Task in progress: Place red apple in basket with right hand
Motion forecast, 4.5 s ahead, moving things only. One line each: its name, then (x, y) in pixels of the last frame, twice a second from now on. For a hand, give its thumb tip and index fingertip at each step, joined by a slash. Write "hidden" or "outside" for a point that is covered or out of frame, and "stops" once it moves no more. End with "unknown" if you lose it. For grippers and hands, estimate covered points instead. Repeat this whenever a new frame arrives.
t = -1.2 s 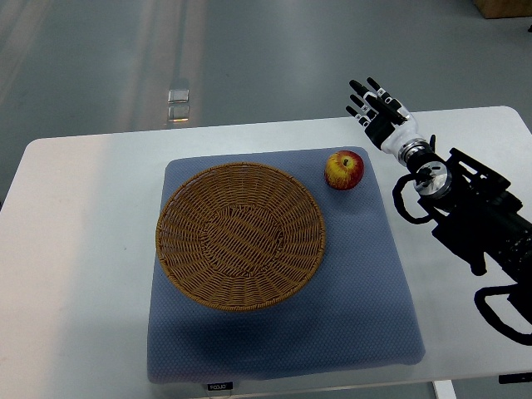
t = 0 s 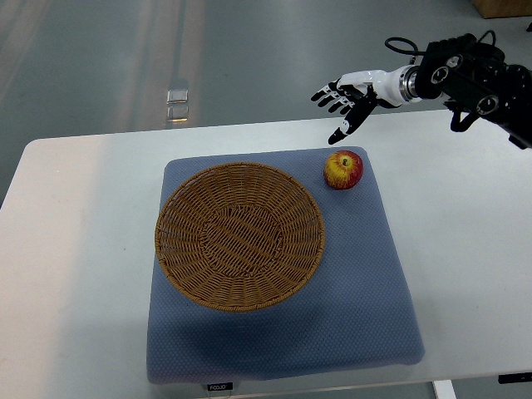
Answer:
red apple: (344, 170) (344, 170) (349, 170) (338, 150) (289, 154) (261, 176) (256, 198) (251, 217) stops
five-fingered robot hand: (331, 141)/(313, 99) (345, 181)/(317, 145) (352, 190)/(330, 157) (342, 170)/(320, 138) (296, 175)/(269, 144) (269, 198)/(240, 166) (263, 219)/(235, 188) (257, 238)/(227, 207) (247, 222)/(209, 183) (218, 157)/(190, 106)

